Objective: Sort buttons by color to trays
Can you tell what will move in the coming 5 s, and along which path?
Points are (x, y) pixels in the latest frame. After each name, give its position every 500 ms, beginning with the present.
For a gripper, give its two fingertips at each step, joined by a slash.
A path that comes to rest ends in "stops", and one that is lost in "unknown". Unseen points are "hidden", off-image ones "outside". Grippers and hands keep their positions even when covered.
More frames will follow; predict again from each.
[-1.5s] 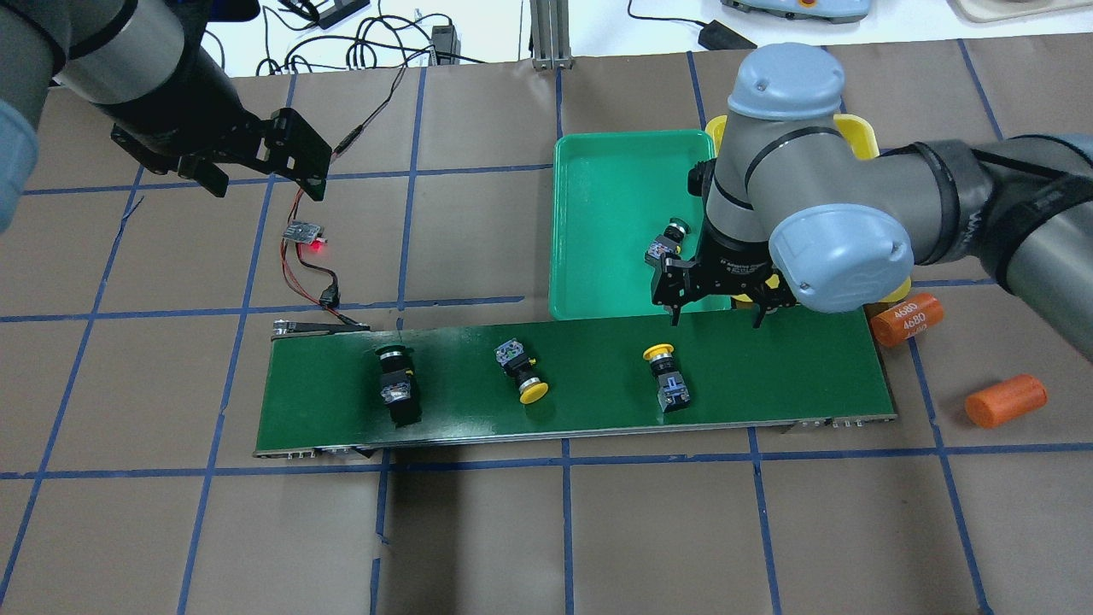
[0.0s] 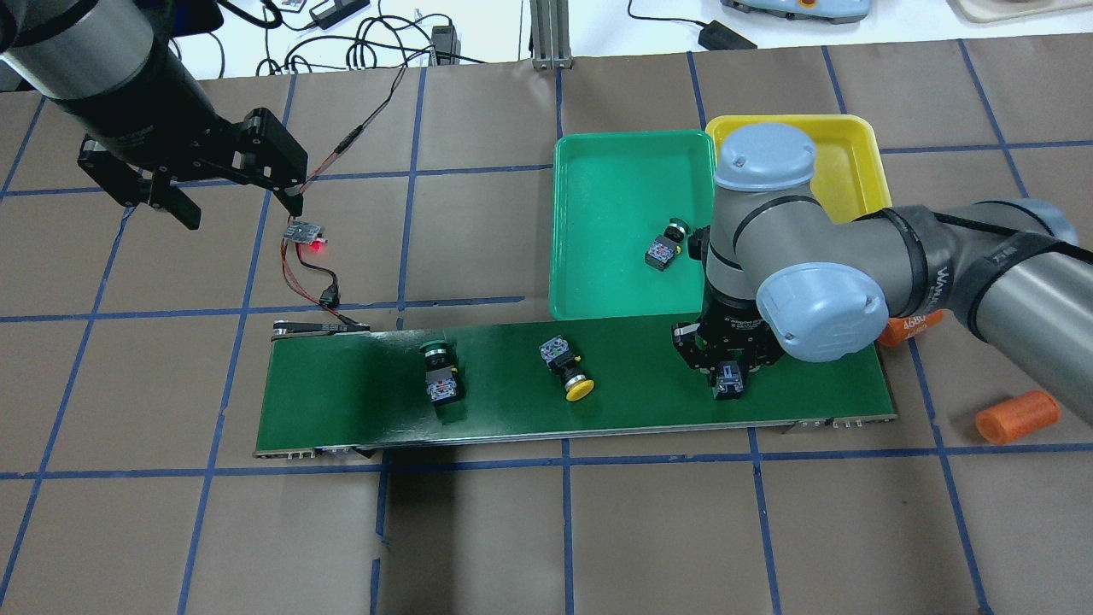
green push button: (441, 374) (454, 373) (467, 372) (482, 370) (496, 369) (507, 369) (523, 367) (537, 365) (552, 365) (567, 364) (581, 364)
yellow push button: (724, 369) (759, 290) (791, 231) (814, 220) (828, 235) (830, 237) hidden hidden hidden (830, 237) hidden
yellow push button: (567, 367) (580, 366) (594, 366) (608, 365) (623, 364) (634, 364) (651, 362) (664, 362) (681, 361) (697, 353) (714, 300)
robot's right gripper: (711, 383)/(736, 382) (734, 312)/(760, 312) (784, 228)/(808, 229) (801, 227)/(826, 228) (788, 222)/(847, 226) (763, 224)/(833, 233) (674, 275)/(747, 275) (646, 333)/(713, 329) (640, 359)/(706, 356) (666, 359)/(709, 357) (685, 301)/(719, 300)

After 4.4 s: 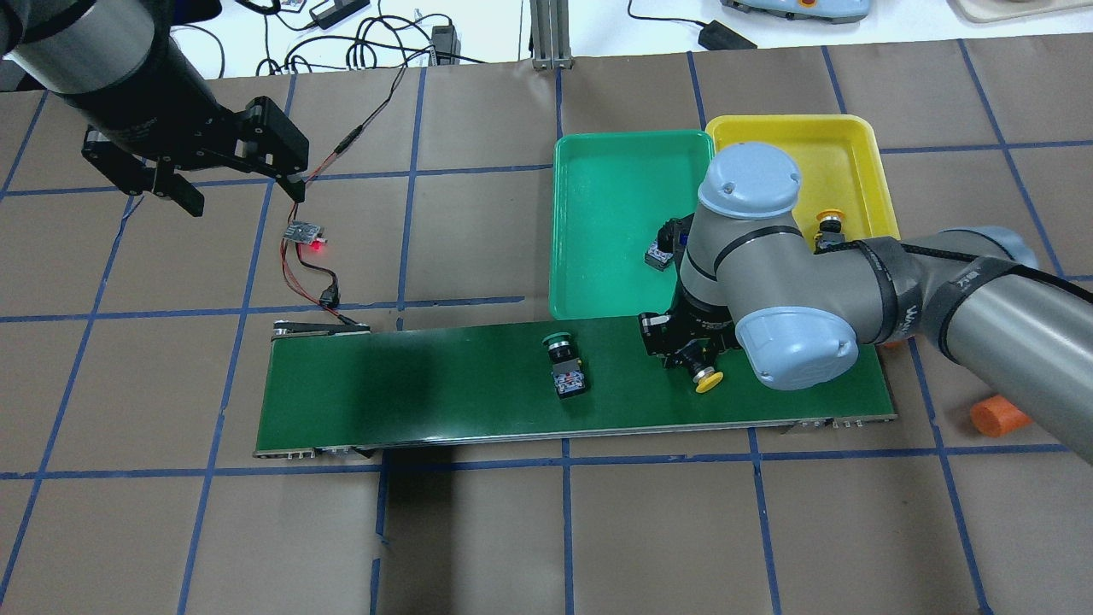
green push button: (565, 364) (579, 364) (594, 362) (611, 361) (623, 360) (634, 360) (652, 359) (673, 357) (689, 357) (702, 341) (714, 318)
yellow push button: (695, 360) (711, 308) (765, 227) (763, 188) hidden hidden hidden hidden hidden hidden hidden
robot's right gripper: (659, 360)/(710, 358) (682, 313)/(716, 312) (746, 216)/(779, 217) (747, 183)/(806, 186) (763, 214)/(838, 218) (703, 303)/(778, 303) (678, 345)/(749, 344) (659, 366)/(729, 367) (654, 371)/(721, 370) (674, 383)/(722, 381) (699, 345)/(730, 344)

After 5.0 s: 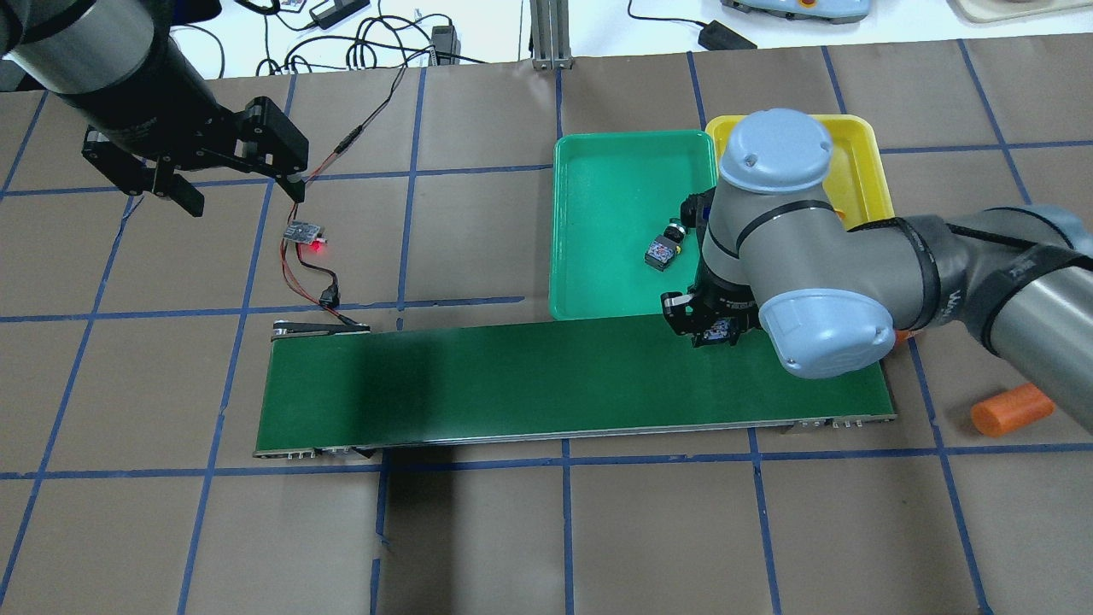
green push button: (714, 318) hidden (627, 222) (625, 255) stops
robot's left gripper: (207, 208)/(299, 195) (207, 208)/(299, 195) (207, 208)/(299, 195) (207, 208)/(299, 195) (204, 198)/(296, 185) (196, 186)/(290, 173) stops
robot's right gripper: (699, 348)/(730, 346) (680, 273)/(710, 272) (627, 247)/(655, 247) (615, 248)/(660, 248) (648, 246)/(717, 246) (725, 271)/(806, 270) (793, 269)/(881, 269) (802, 273)/(895, 273) (802, 279)/(896, 278) stops

